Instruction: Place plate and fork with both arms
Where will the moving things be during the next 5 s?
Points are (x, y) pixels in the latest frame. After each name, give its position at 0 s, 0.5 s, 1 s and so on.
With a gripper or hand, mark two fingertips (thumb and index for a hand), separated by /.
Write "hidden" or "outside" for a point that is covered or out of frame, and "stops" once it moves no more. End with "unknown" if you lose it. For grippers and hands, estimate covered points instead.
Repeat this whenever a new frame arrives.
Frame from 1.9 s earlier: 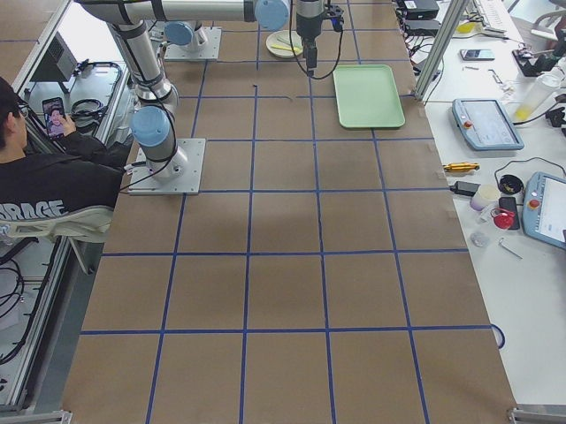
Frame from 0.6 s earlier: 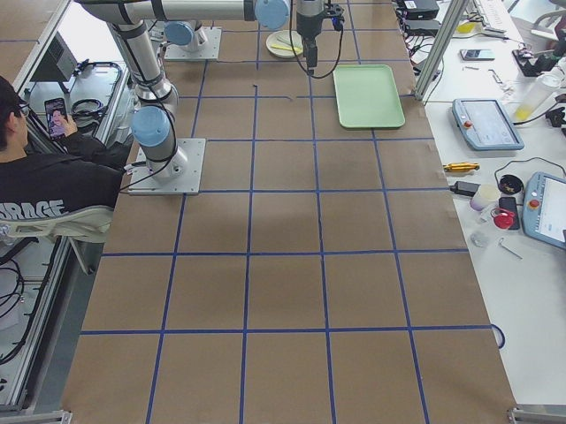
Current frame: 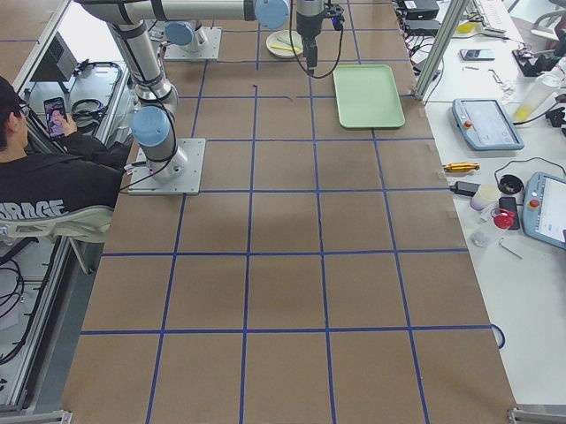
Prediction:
cream round plate: (286, 43) (286, 43) (286, 43) (286, 43) (286, 43) (286, 43) (289, 43) (294, 43) (305, 45) (331, 54) (356, 64)
yellow fork: (285, 47) (285, 47) (285, 47) (285, 47) (285, 47) (285, 47) (288, 47) (293, 47) (304, 49) (330, 59) (355, 69)
pale green spoon: (287, 41) (287, 41) (287, 41) (287, 41) (287, 41) (287, 41) (291, 40) (295, 40) (305, 42) (330, 52) (353, 63)
robot's left gripper: outside outside outside outside (293, 6)/(291, 15) (287, 23)/(286, 30) (285, 29)/(285, 31) (286, 31)/(286, 32) (299, 27)/(300, 28) (318, 33)/(318, 33) (346, 54)/(346, 54)

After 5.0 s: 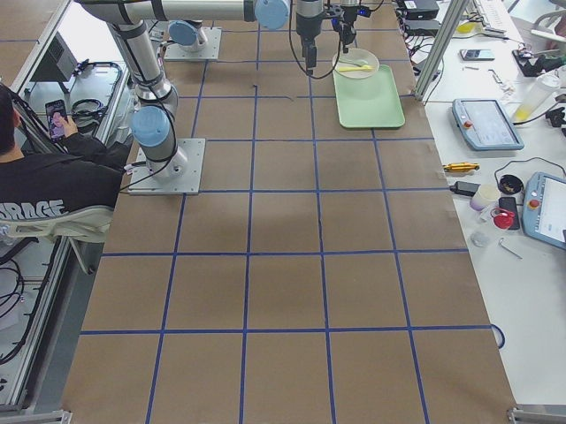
cream round plate: (356, 64) (366, 80) (372, 91) stops
yellow fork: (355, 68) (365, 84) (371, 95) stops
pale green spoon: (353, 62) (362, 77) (368, 88) stops
person's hand: (60, 118)/(66, 116) (59, 112)/(65, 110) (61, 101)/(68, 99) (68, 82)/(75, 80) (65, 69)/(75, 67) (59, 66)/(70, 62) (54, 63)/(67, 59) (59, 63)/(72, 59) (61, 65)/(75, 62) (63, 68)/(76, 66) (53, 70)/(68, 68)
robot's left gripper: (345, 53)/(345, 53) (360, 69)/(360, 69) (359, 79)/(359, 79) (353, 72)/(359, 76) (339, 36)/(346, 45) outside/(321, 10) outside stops
robot's right gripper: (306, 58)/(309, 75) (305, 58)/(309, 75) (305, 58)/(309, 75) (306, 58)/(309, 75) (306, 58)/(309, 75) (306, 59)/(310, 76) (310, 61)/(314, 78) (341, 66)/(346, 82) (359, 82)/(362, 96) (361, 87)/(363, 100) (360, 91)/(362, 101)

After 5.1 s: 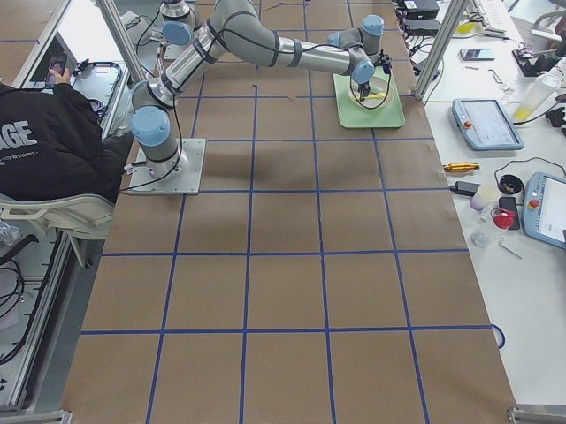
yellow fork: (370, 96) (370, 95) (370, 94) (376, 98) (374, 108) (371, 114) stops
person's hand: (50, 71)/(65, 68) (54, 71)/(69, 69) (58, 71)/(73, 70) (60, 70)/(73, 69) (56, 68)/(71, 66) (51, 66)/(66, 64) (47, 65)/(59, 60) (44, 65)/(54, 58) (57, 75)/(70, 63) (62, 82)/(73, 73) (66, 88)/(75, 83)
robot's right gripper: (359, 92)/(361, 101) (357, 96)/(359, 102) (358, 96)/(359, 99) (366, 96)/(367, 99) (364, 110)/(365, 114) (357, 116)/(358, 120) (356, 101)/(360, 113) (337, 68)/(341, 85) (314, 51)/(317, 68) (299, 56)/(301, 74) (299, 57)/(301, 74)

